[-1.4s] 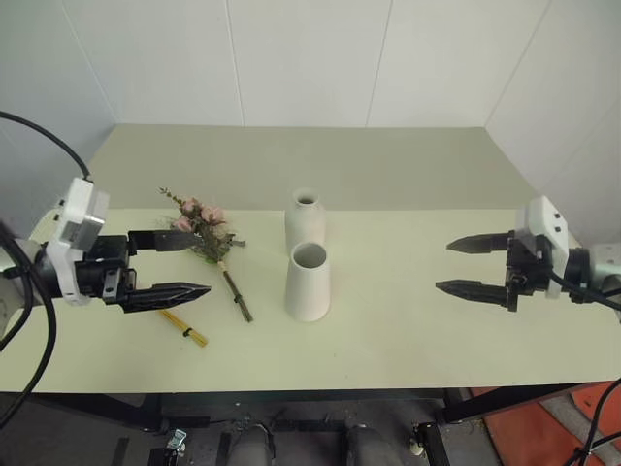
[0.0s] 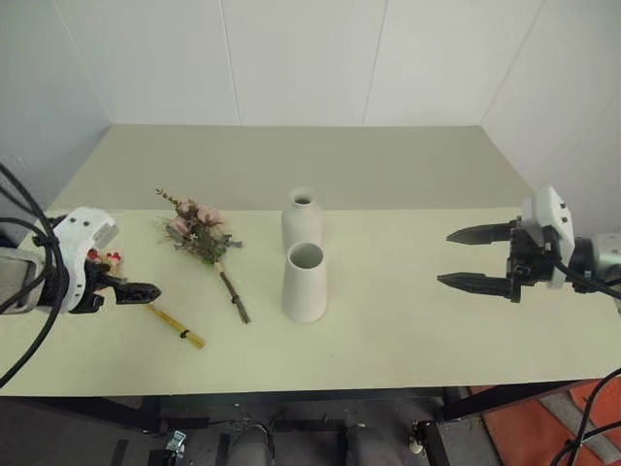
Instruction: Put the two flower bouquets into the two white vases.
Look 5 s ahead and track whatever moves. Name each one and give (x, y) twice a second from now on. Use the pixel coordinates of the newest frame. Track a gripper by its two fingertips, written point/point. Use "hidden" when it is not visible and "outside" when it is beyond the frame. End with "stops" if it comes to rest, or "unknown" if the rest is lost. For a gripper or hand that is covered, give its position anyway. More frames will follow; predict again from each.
yellow wheat bouquet with red flowers: (132, 289) (132, 289) (132, 289) (138, 289) (93, 196) (190, 80) (293, 58) (323, 80) (317, 127) (315, 138) (315, 138)
left gripper: (155, 289)/(161, 293) (159, 291)/(165, 297) (158, 287)/(150, 301) (146, 287)/(136, 293) (105, 217)/(105, 222) (200, 104)/(205, 108) (296, 77)/(302, 80) (320, 114)/(325, 117) (267, 160)/(296, 175) (237, 231)/(246, 246) (227, 261)/(222, 266)
right gripper: (446, 238)/(437, 278) (444, 237)/(438, 276) (444, 242)/(439, 283) (447, 244)/(442, 285) (447, 242)/(442, 282) (445, 229)/(433, 267) (451, 222)/(432, 258) (456, 221)/(436, 257) (457, 227)/(438, 263) (455, 229)/(439, 267) (455, 231)/(441, 271)

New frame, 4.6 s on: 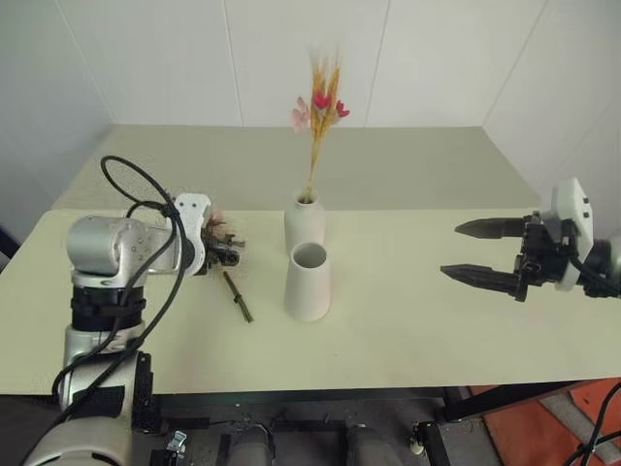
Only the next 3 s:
pink rose bouquet: (209, 243) (211, 245) (199, 221) (197, 70) (331, 80) (333, 109) (330, 160)
left gripper: (233, 247)/(236, 260) (225, 264)/(218, 268) (202, 247)/(196, 249) (222, 120)/(228, 124) (336, 143)/(343, 147) (333, 171)/(339, 176) (296, 206)/(319, 225)
right gripper: (454, 229)/(440, 268) (455, 232)/(441, 272) (455, 227)/(442, 269) (459, 239)/(453, 282) (469, 248)/(464, 293) (471, 251)/(465, 297) (475, 250)/(468, 297)

